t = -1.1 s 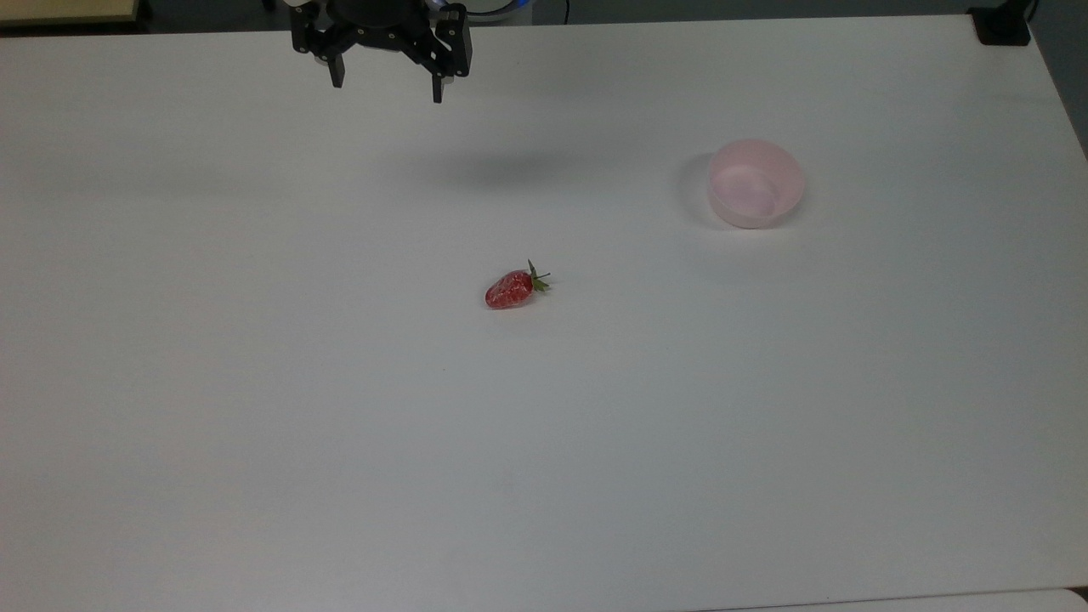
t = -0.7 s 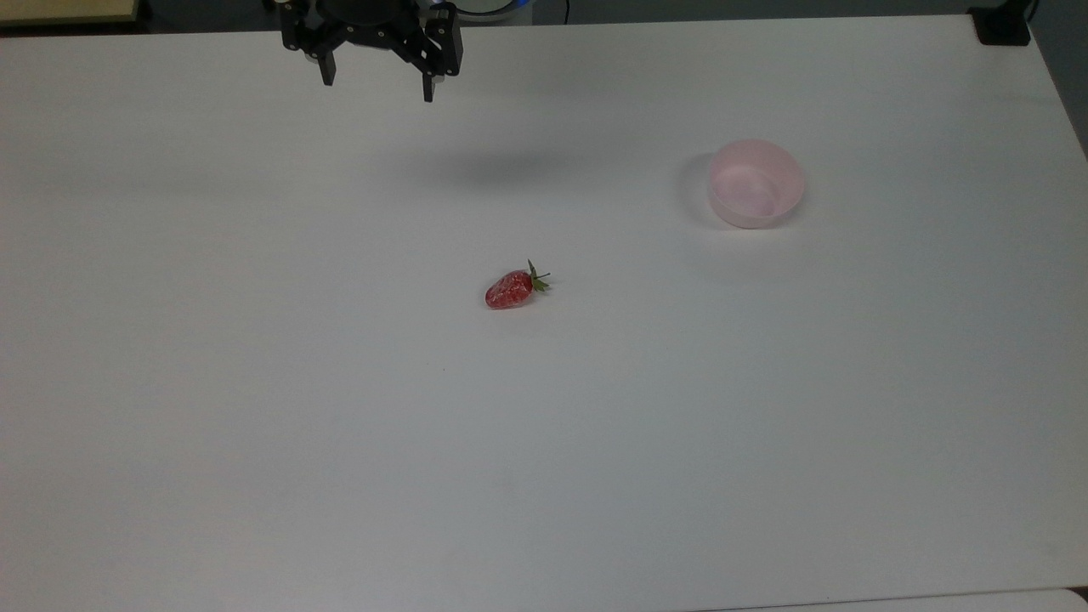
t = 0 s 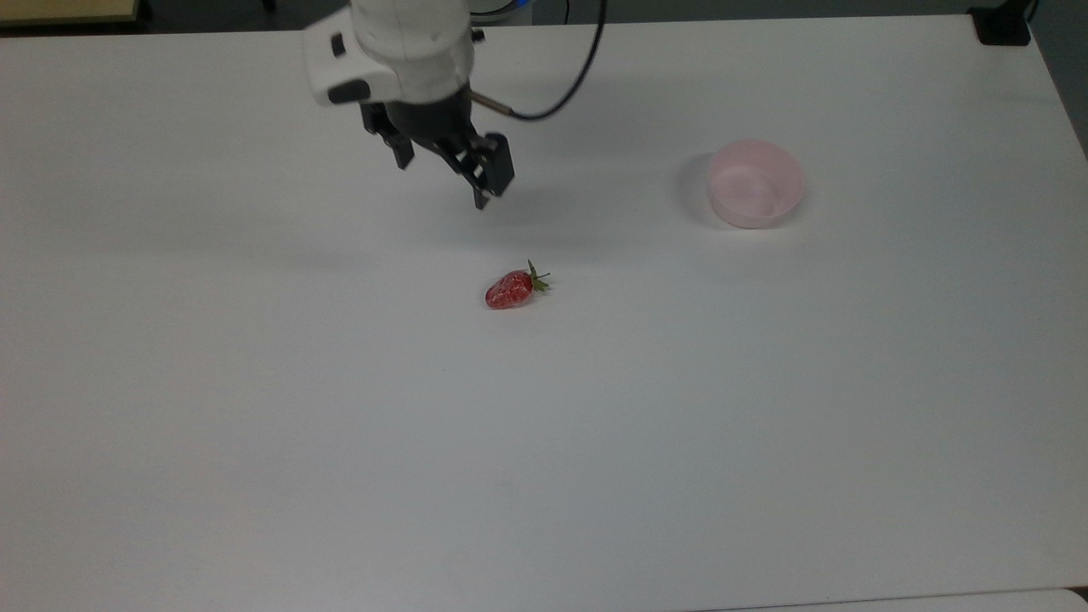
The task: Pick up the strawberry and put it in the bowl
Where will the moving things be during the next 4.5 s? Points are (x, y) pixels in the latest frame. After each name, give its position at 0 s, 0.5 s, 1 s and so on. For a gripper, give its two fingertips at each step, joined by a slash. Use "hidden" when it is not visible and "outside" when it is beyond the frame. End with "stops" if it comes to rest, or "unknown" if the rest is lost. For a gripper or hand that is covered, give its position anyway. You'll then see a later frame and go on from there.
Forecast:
red strawberry: (515, 289) (515, 290) (516, 296) (538, 280) (588, 246) (724, 194) (763, 169) (737, 171) (731, 182) (731, 182)
black two-finger gripper: (403, 168)/(479, 207) (475, 246)/(532, 292) (504, 287)/(537, 318) (528, 275)/(554, 296) (572, 244)/(604, 263) (702, 199)/(739, 210) (741, 174)/(784, 183) (715, 161)/(785, 172) (591, 124)/(679, 132) (425, 94)/(524, 102)

